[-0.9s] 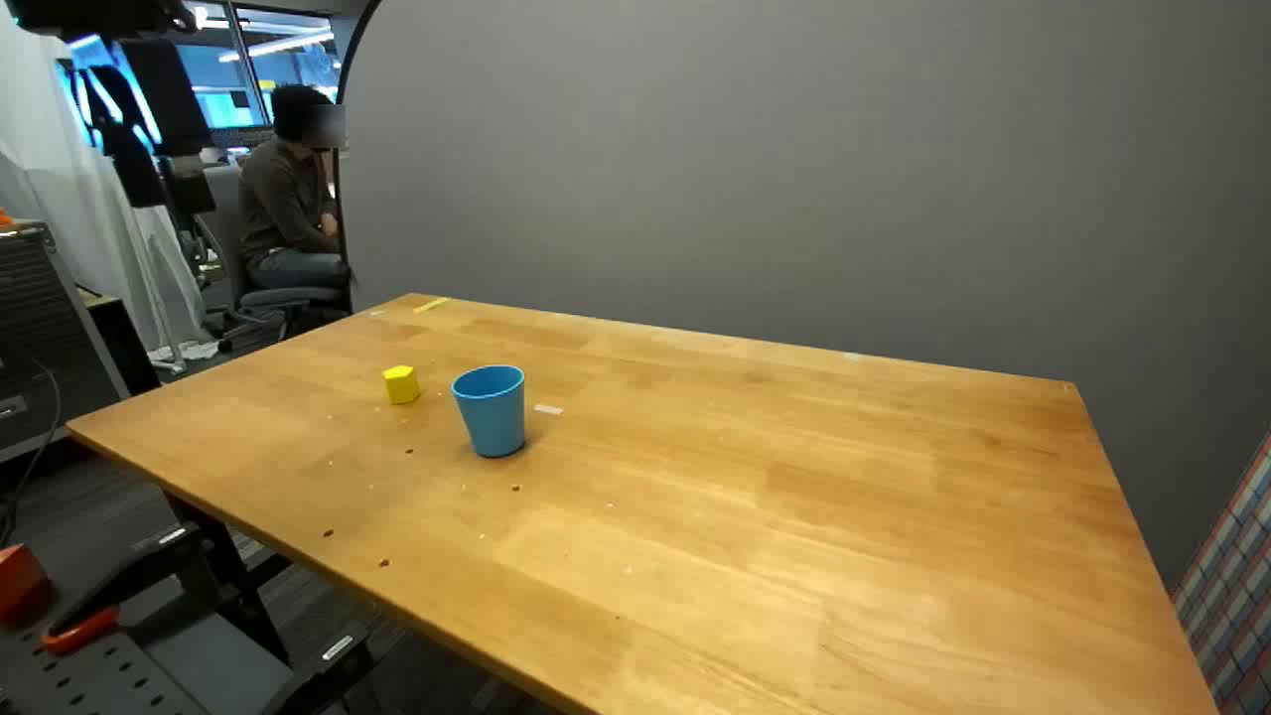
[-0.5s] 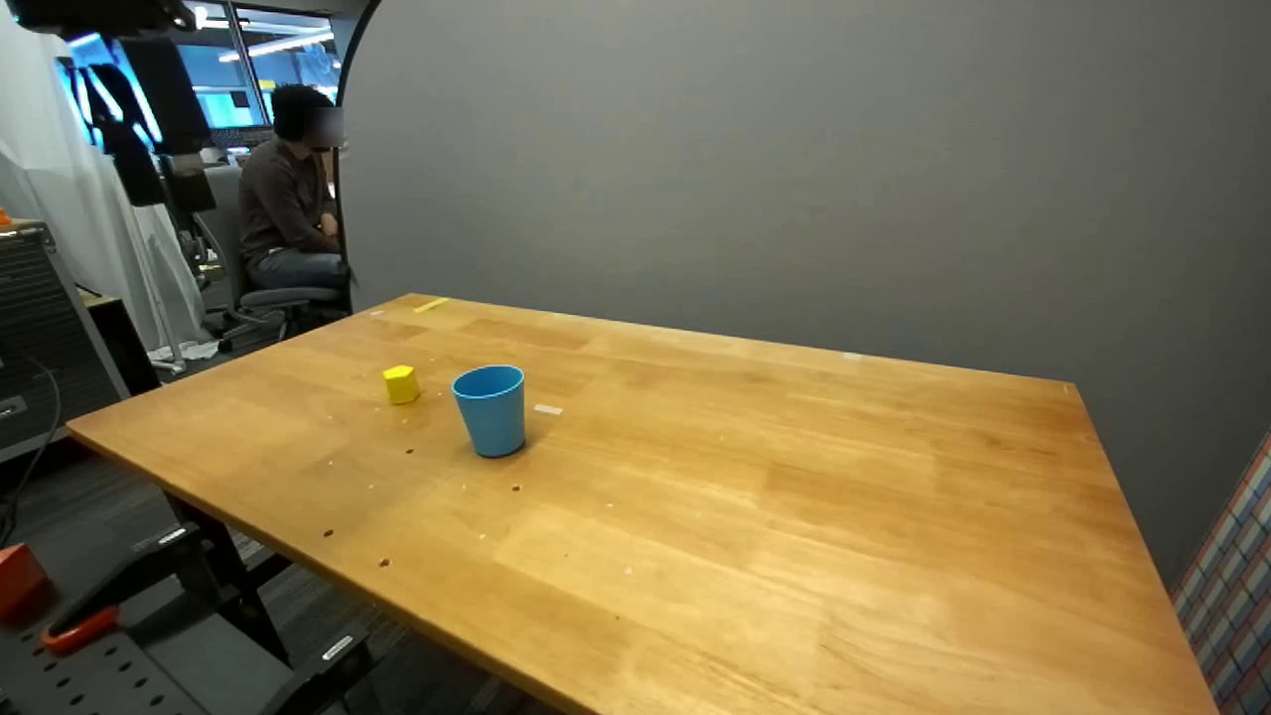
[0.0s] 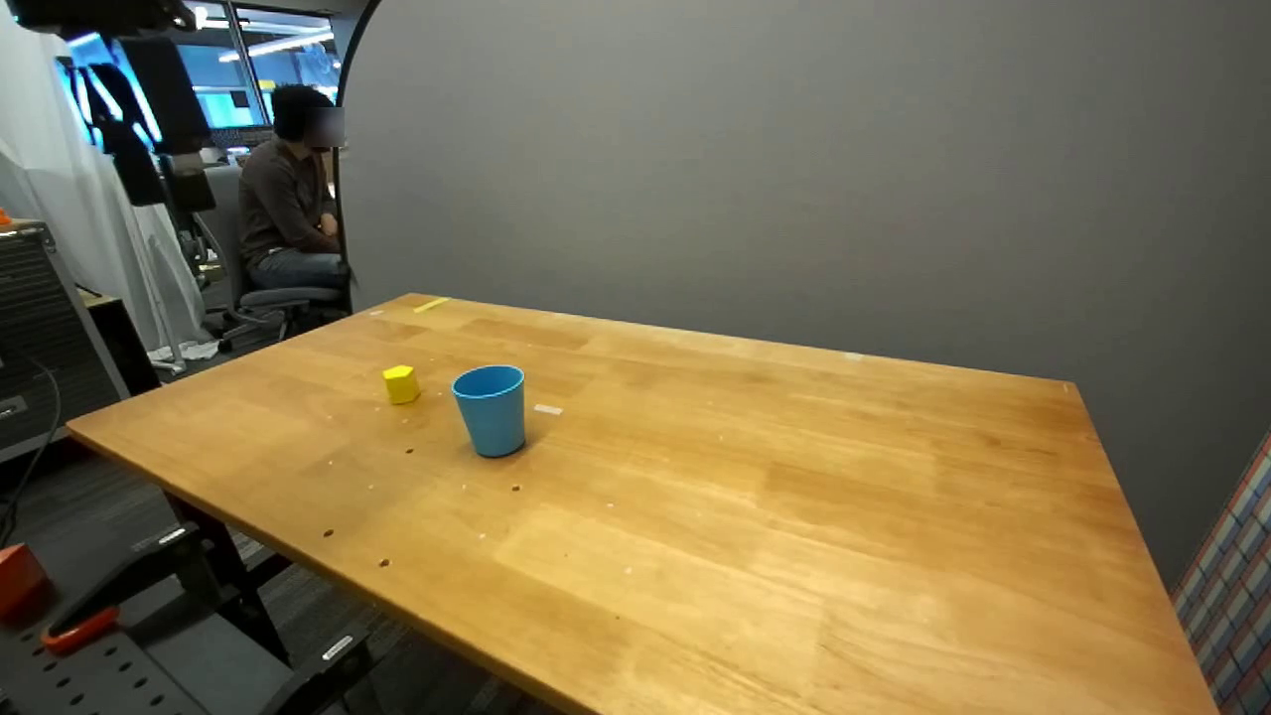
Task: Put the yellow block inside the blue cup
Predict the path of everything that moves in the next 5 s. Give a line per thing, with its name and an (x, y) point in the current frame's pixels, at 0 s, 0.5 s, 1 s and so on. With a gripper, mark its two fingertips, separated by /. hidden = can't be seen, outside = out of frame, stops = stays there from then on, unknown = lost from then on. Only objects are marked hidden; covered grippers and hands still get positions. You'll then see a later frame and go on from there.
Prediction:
yellow hexagonal block: (401, 385) (401, 385) (401, 385) (401, 384) (402, 378) (414, 371) (423, 373) (433, 358) (456, 320) (439, 338) (455, 357)
gripper: (201, 208)/(156, 204) (230, 228)/(193, 222) (252, 316)/(212, 306) (353, 351)/(310, 348) (407, 381)/(368, 378) (432, 364)/(395, 365) (446, 369)/(412, 371) (441, 377)/(424, 378) (474, 317)/(462, 326) (443, 341)/(440, 348) (461, 370)/(459, 370)

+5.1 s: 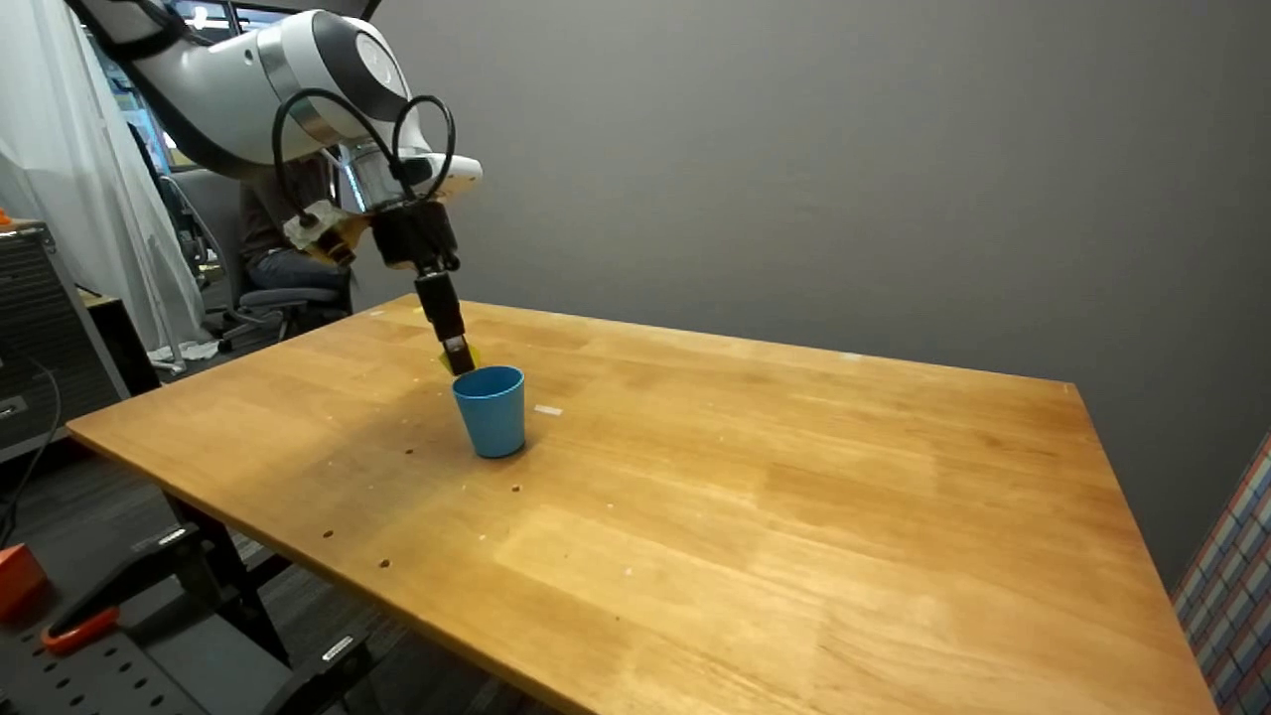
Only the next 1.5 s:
gripper: (466, 371)/(464, 370) (487, 365)/(484, 363) (480, 336)/(467, 331) (427, 234)/(395, 228)

